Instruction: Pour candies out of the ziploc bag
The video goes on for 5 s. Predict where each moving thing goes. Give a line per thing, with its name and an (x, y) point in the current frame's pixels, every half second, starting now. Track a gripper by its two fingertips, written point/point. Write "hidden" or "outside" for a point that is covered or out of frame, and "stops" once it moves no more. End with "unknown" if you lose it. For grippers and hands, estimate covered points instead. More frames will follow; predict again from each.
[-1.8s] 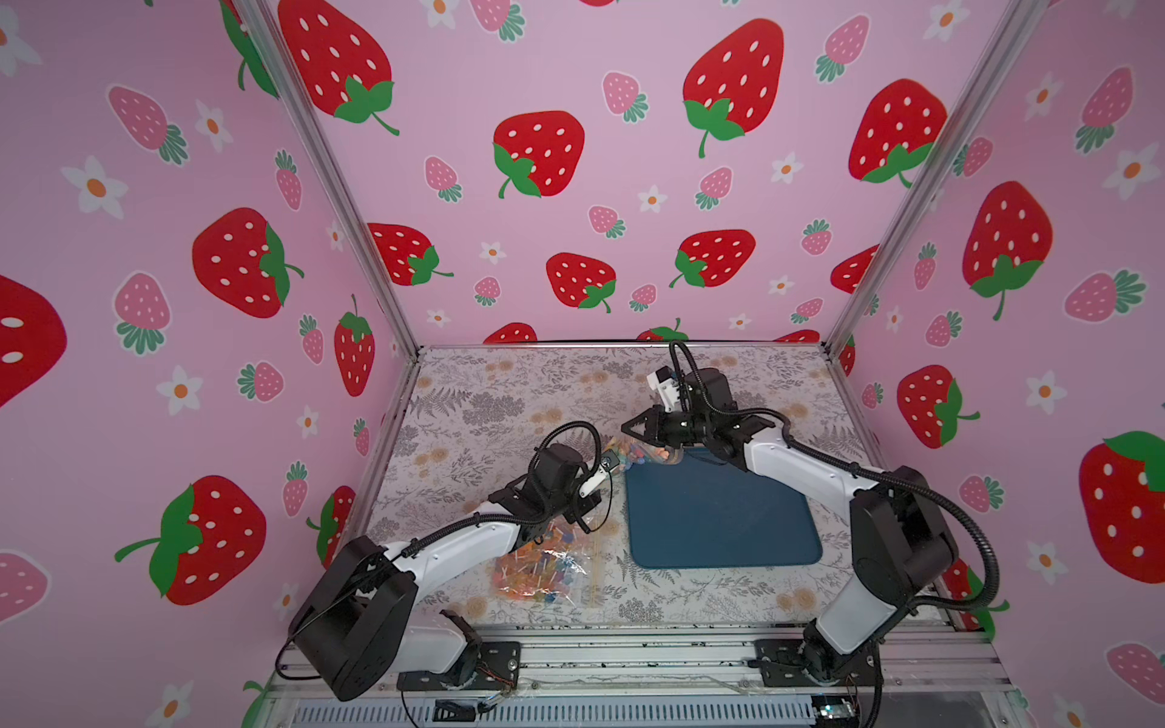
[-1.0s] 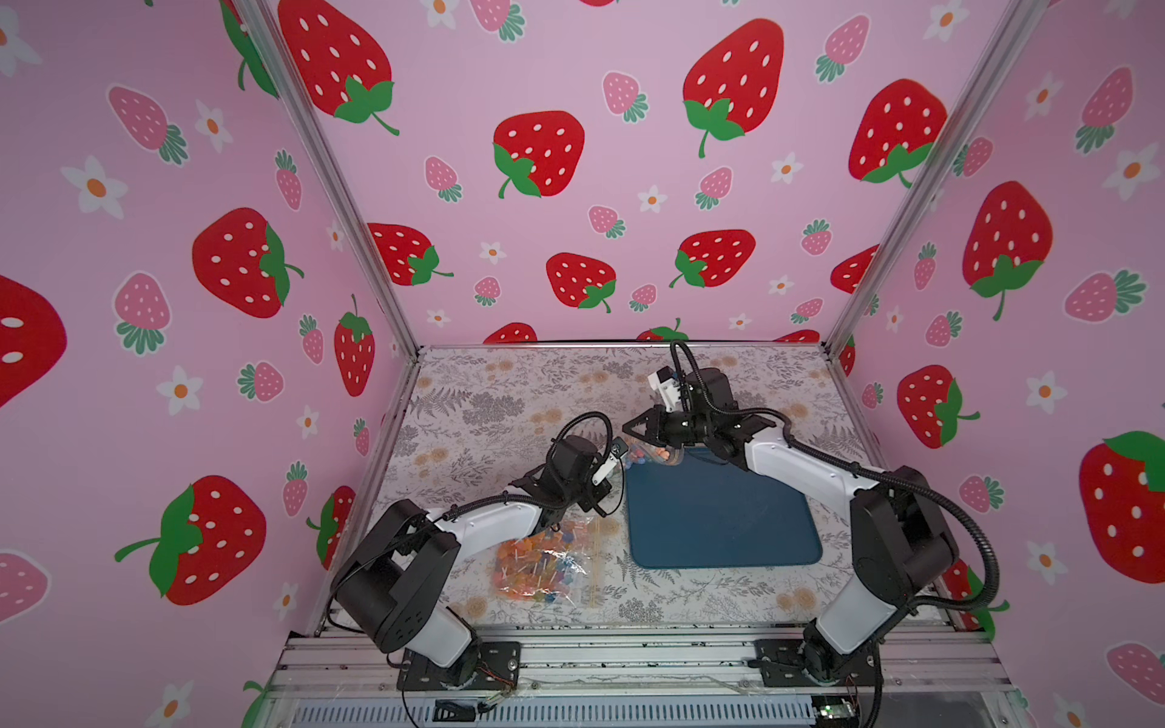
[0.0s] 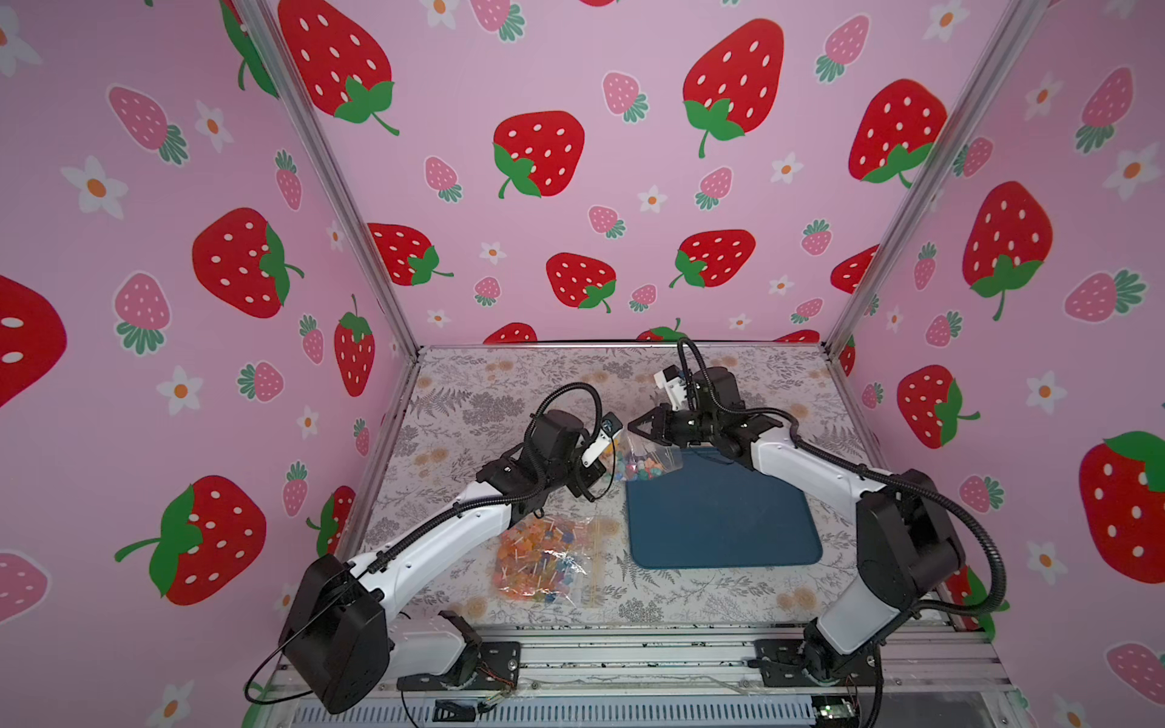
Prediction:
ziploc bag with yellow print: (646, 459) (654, 475) (655, 479) (658, 480) (659, 482) (659, 482) (657, 479) (653, 476) (663, 474) (668, 472) (672, 469)
colorful star candies: (646, 466) (651, 481) (652, 486) (653, 486) (656, 486) (657, 486) (655, 485) (654, 485) (674, 489) (688, 491) (693, 492)
left gripper: (610, 455)/(615, 459) (617, 469)/(621, 472) (617, 473)/(623, 478) (617, 489)/(625, 500) (624, 486)/(633, 496) (630, 480)/(637, 486) (629, 474)/(633, 477) (628, 462)/(632, 466) (646, 457)/(650, 460) (665, 454)/(669, 457) (679, 452)/(683, 456)
right gripper: (628, 426)/(630, 431) (645, 450)/(646, 456) (651, 455)/(653, 460) (652, 452)/(653, 458) (652, 451)/(653, 457) (651, 451)/(653, 456) (650, 449)/(652, 454) (653, 449)/(655, 454) (661, 452)/(662, 458) (674, 454)/(676, 460) (690, 453)/(691, 458)

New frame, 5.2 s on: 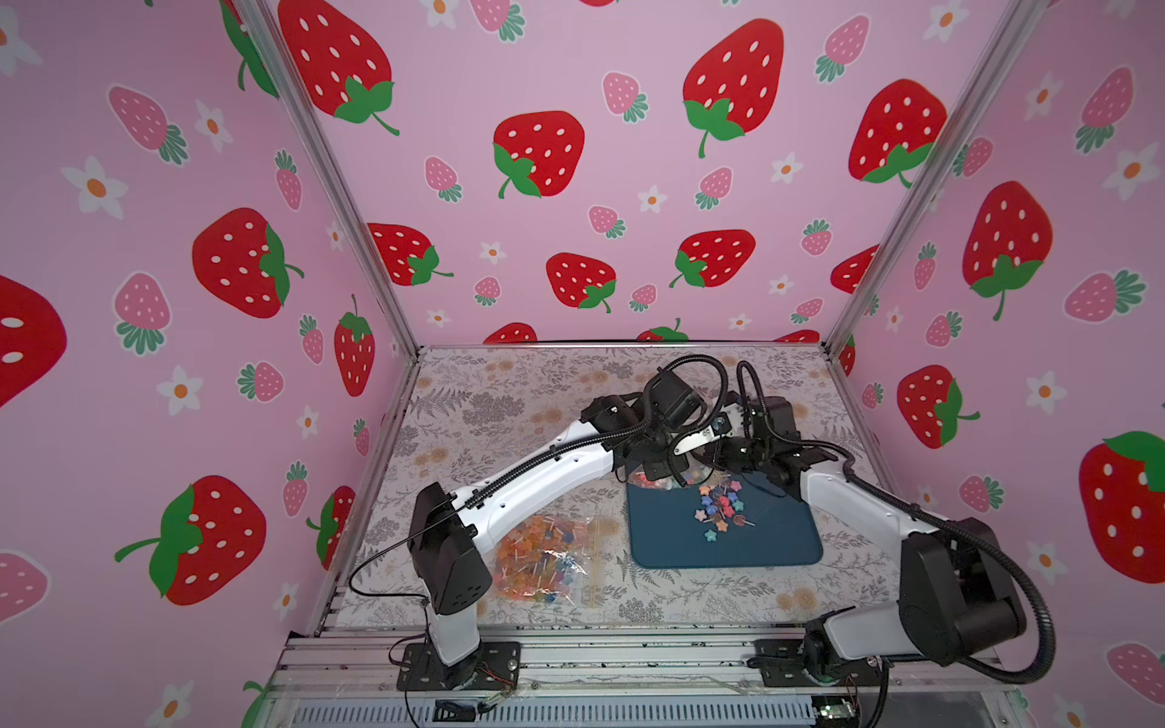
ziploc bag with yellow print: (675, 468) (677, 471) (677, 476) (684, 471) (688, 468) (688, 462) (679, 466) (681, 464) (681, 459) (668, 446) (610, 406)
colorful star candies: (695, 493) (697, 495) (699, 498) (703, 497) stops
left gripper: (684, 453)/(688, 457) (683, 453)/(687, 457) (683, 460)/(686, 464) (686, 442)/(690, 446) (684, 444)/(688, 448) (666, 440)/(670, 444) (687, 440)/(691, 444) (692, 440)/(695, 444) (694, 435)/(697, 439) (663, 420)/(666, 424) (570, 411)/(573, 415)
right gripper: (695, 451)/(697, 457) (697, 454)/(699, 460) (700, 461)/(702, 466) (703, 460)/(704, 466) (710, 455)/(712, 460) (726, 450)/(728, 455) (714, 453)/(715, 459) (714, 453)/(715, 459) (708, 451)/(710, 457) (708, 433)/(710, 439) (643, 391)/(644, 397)

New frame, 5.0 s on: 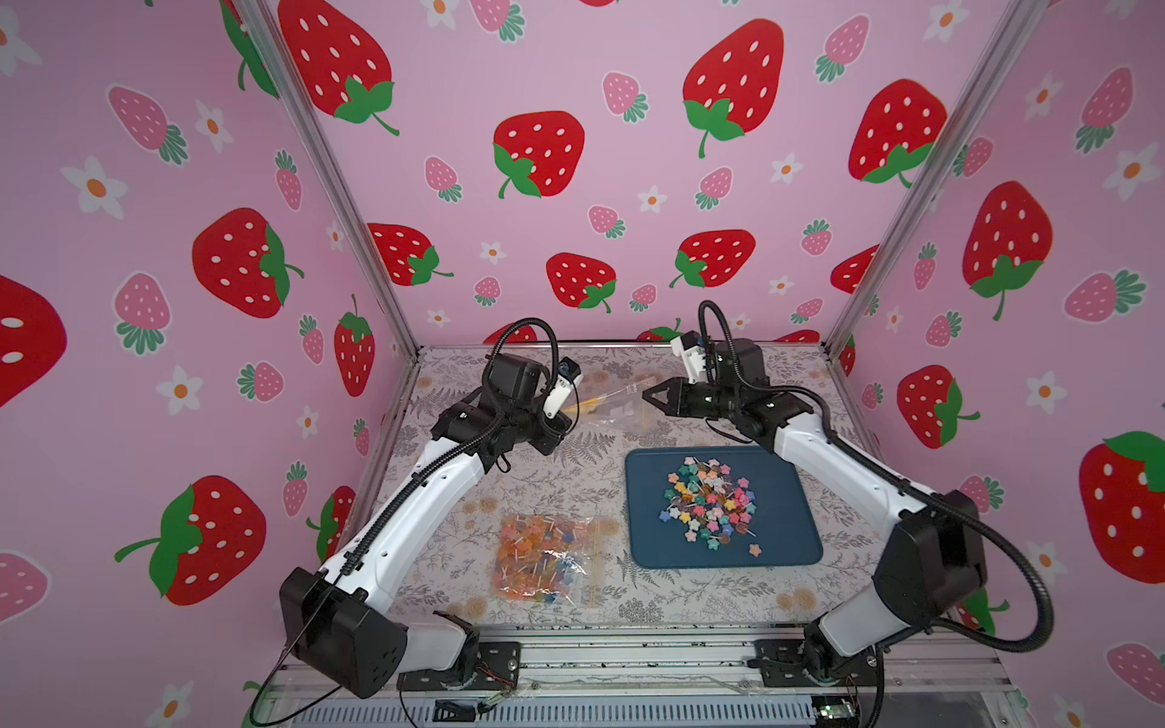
ziploc bag with yellow print: (610, 406) (578, 413) (572, 423) (585, 451) stops
left gripper: (570, 411)/(573, 415) (544, 414)/(546, 418) (522, 404)/(520, 434) (541, 416)/(530, 452) (609, 506)/(599, 539) (673, 538)/(666, 561) (676, 530)/(669, 550) (664, 530)/(659, 550) stops
right gripper: (643, 391)/(644, 397) (609, 396)/(611, 400) (601, 392)/(603, 400) (621, 396)/(628, 409) (684, 426)/(691, 445) (724, 431)/(731, 452) stops

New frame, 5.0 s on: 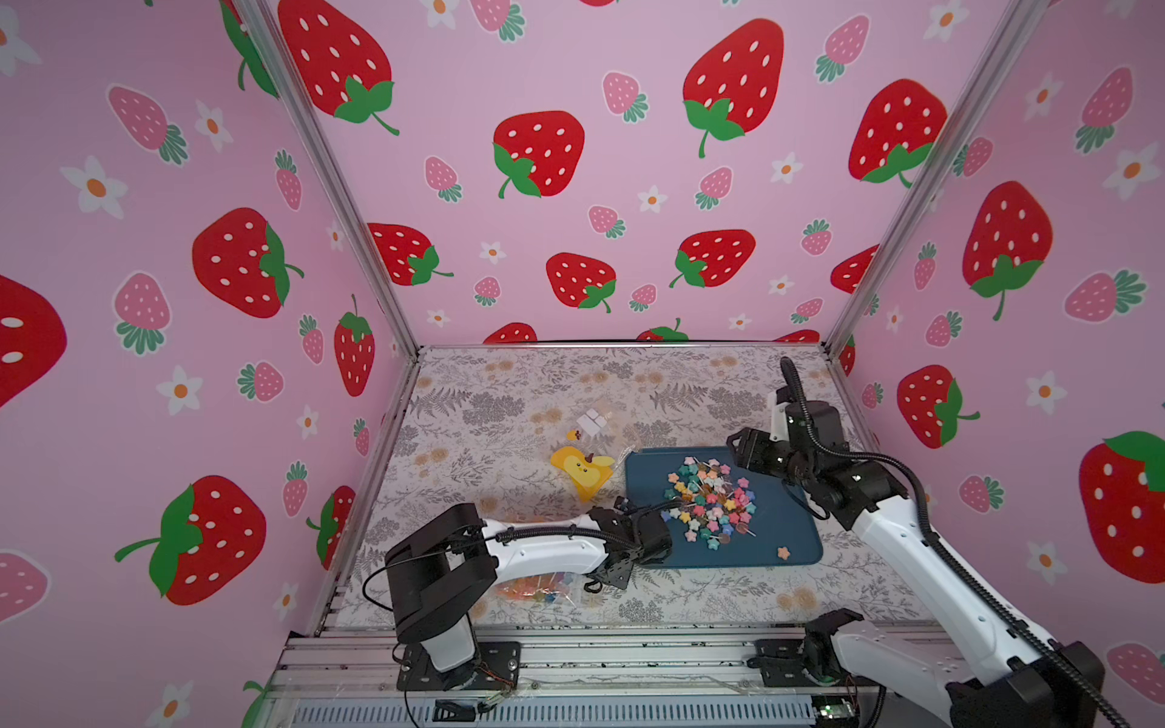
ziploc bag of orange candies: (552, 559) (553, 557) (572, 546) stops
left gripper: (664, 535)/(661, 548) (653, 522)/(652, 531) (632, 506)/(630, 513) (624, 513)/(624, 519) (618, 516)/(618, 521) (612, 518)/(612, 524) (607, 521)/(607, 526) (604, 524)/(604, 529) (603, 527)/(603, 532) (606, 528)/(606, 533) (618, 526)/(618, 532)
right gripper: (728, 439)/(735, 459) (725, 448)/(732, 470) (706, 468)/(715, 488) (668, 480)/(677, 499) (651, 488)/(659, 503) (636, 497)/(643, 508) (623, 505)/(631, 514) (619, 511)/(625, 517) (615, 513)/(620, 518) (615, 507)/(618, 513) (623, 502)/(627, 508)

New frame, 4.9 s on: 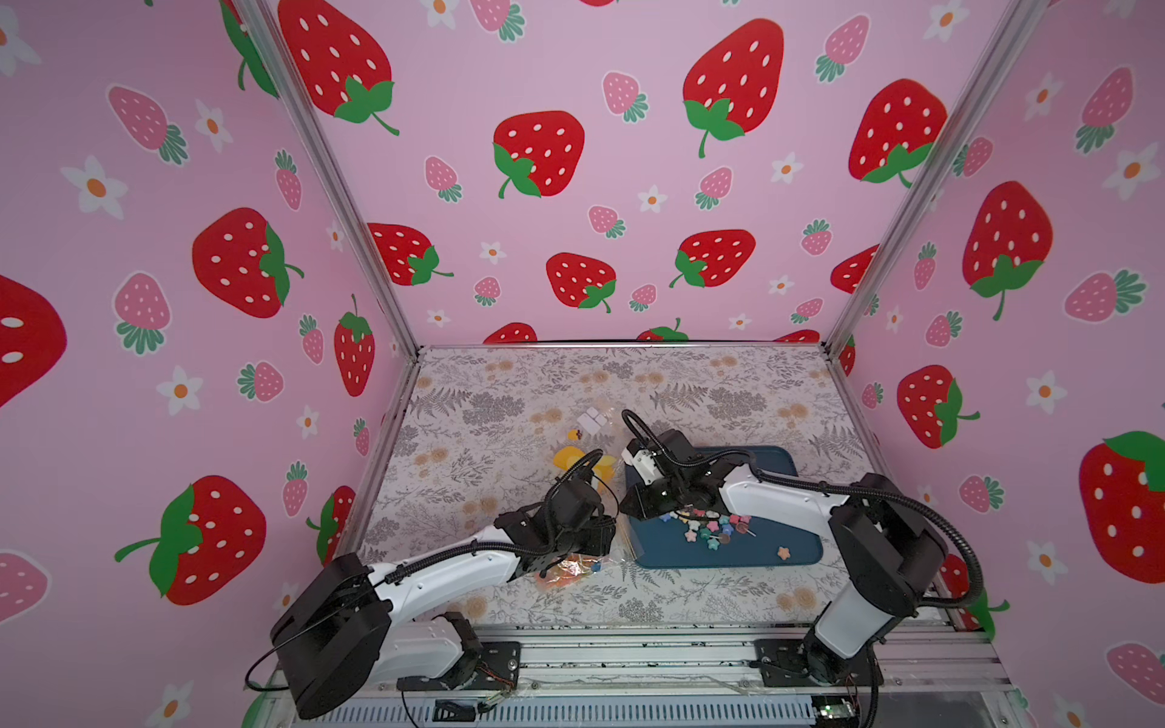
left gripper: (613, 528)/(613, 533) (635, 521)/(635, 526) (639, 517)/(639, 522) (637, 517)/(637, 522) (631, 521)/(631, 525) stops
right gripper: (619, 504)/(623, 510) (639, 495)/(643, 500) (643, 495)/(647, 500) (640, 499)/(644, 505) (633, 506)/(637, 511) stops

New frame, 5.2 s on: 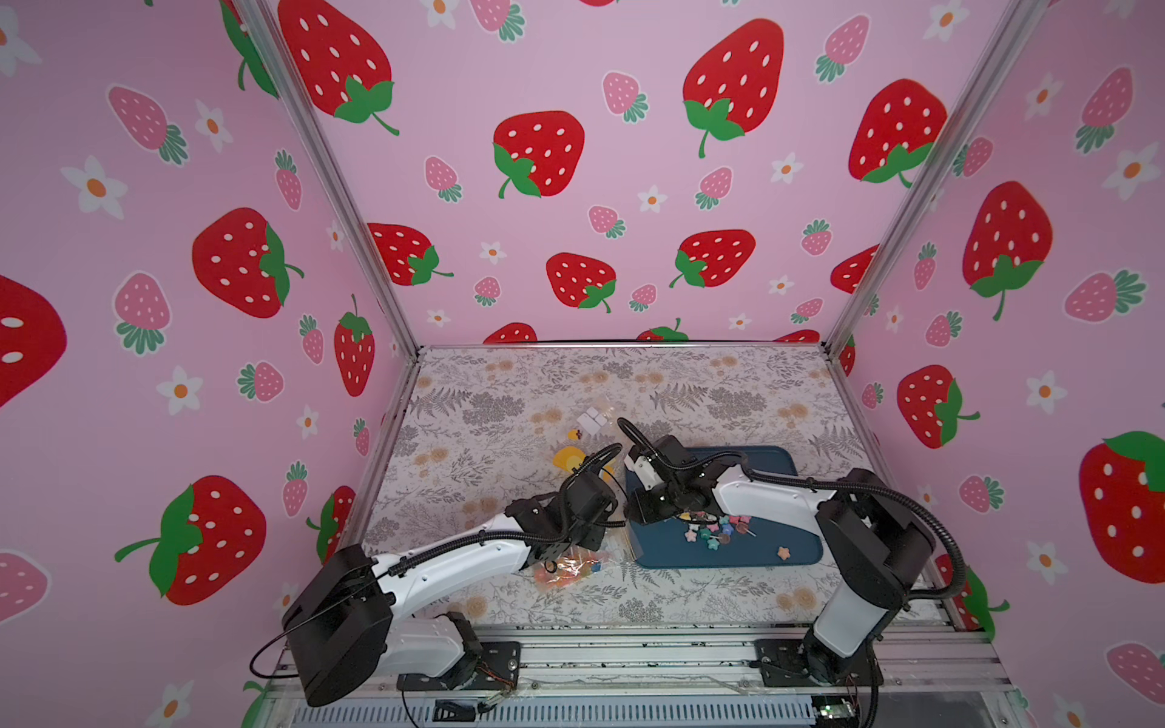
left gripper: (624, 522)/(624, 526) (624, 523)/(624, 527) (624, 524)/(624, 528) (624, 524)/(624, 528) (620, 524)/(620, 528) (614, 526)/(614, 530) (608, 527)/(608, 532) stops

